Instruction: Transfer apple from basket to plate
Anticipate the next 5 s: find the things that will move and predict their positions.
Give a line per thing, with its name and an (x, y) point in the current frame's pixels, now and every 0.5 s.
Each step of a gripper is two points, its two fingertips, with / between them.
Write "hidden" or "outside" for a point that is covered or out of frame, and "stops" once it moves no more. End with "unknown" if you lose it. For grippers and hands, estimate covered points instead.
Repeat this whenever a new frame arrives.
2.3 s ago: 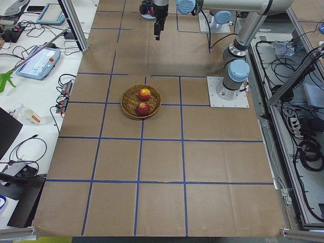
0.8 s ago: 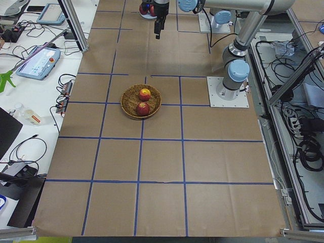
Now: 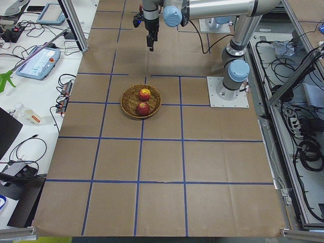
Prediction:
red-yellow apple: (145, 95) (145, 95) (145, 95) (145, 95) (145, 95) (145, 95) (145, 93) (144, 79) (144, 65) (143, 51) (144, 49)
robot's left gripper: (153, 51)/(156, 41) (140, 72)/(147, 62) (134, 89)/(142, 80) (138, 94)/(146, 85) (142, 97)/(150, 87) (144, 99)/(151, 90) (143, 100)/(150, 91) (142, 97)/(146, 91) (139, 79)/(144, 73) (141, 56)/(145, 51) (142, 46)/(145, 42)

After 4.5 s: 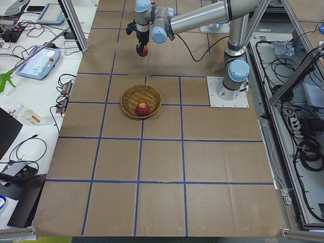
robot's left gripper: (141, 56)/(145, 51) (142, 46)/(145, 42) (143, 48)/(146, 43) (145, 50)/(148, 46) (145, 51)/(148, 45) (142, 46)/(147, 39) (143, 36)/(147, 27) (156, 29)/(159, 19) (170, 26)/(171, 15) (170, 33)/(171, 22) (168, 36)/(169, 25)
robot's right gripper: (163, 1)/outside (163, 1)/outside (163, 1)/outside (163, 1)/outside (163, 1)/outside (163, 1)/outside (163, 1)/outside (162, 0)/outside (153, 2)/outside (142, 17)/(144, 9) (138, 33)/(140, 26)

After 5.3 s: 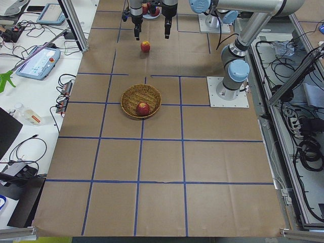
red-yellow apple: (145, 47) (145, 47) (145, 47) (144, 40) (140, 27) (139, 21) hidden hidden hidden hidden hidden
robot's right gripper: (139, 40)/(141, 32) (142, 47)/(144, 39) (145, 53)/(146, 46) (145, 53)/(146, 48) (140, 43)/(141, 38) (139, 17)/(139, 13) outside outside (152, 3)/(151, 0) (153, 7)/(152, 3) (153, 6)/(151, 1)

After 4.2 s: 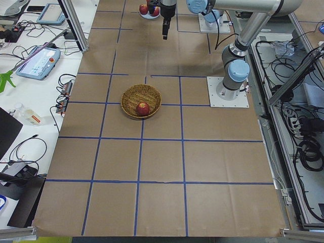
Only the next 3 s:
robot's right gripper: (152, 5)/(151, 2) (153, 7)/(152, 4) (152, 4)/outside outside outside outside outside

